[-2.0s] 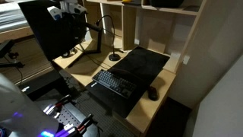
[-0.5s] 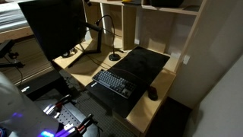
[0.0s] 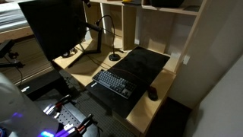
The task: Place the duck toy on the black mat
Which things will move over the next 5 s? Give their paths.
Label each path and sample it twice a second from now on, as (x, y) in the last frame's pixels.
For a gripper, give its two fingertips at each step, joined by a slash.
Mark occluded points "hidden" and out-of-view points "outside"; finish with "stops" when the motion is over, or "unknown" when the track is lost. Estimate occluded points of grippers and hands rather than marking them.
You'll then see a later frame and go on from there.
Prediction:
gripper: (90, 5)/outside outside outside outside outside outside outside outside outside outside outside

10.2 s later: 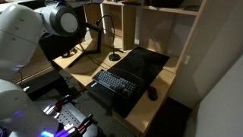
yellow rubber duck: (128, 0) hidden hidden hidden hidden (139, 15) (143, 28) (148, 41) (152, 49) (155, 49) (154, 48)
gripper: outside outside outside outside outside (143, 20)/(144, 18) (148, 49)/(150, 47) (148, 50)/(150, 48) (156, 50)/(157, 48) (158, 50)/(158, 48) (158, 50)/(159, 49)

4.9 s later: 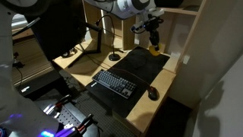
yellow rubber duck: (155, 49) (153, 45) (152, 44) (154, 40) (154, 58) (152, 65) (150, 69) (148, 70) (147, 71) stops
gripper: (158, 50)/(159, 49) (154, 48)/(154, 46) (155, 43)/(155, 41) (157, 40)/(157, 38) (157, 58)/(157, 56) (157, 62)/(156, 60) (152, 70)/(152, 69) (151, 72)/(151, 70) (148, 73)/(148, 70) (144, 72)/(144, 67) (142, 72)/(143, 66)

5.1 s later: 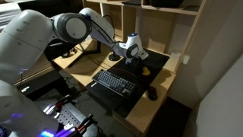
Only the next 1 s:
gripper: (142, 72)/(143, 65) (142, 71)/(143, 64) (141, 65)/(141, 58)

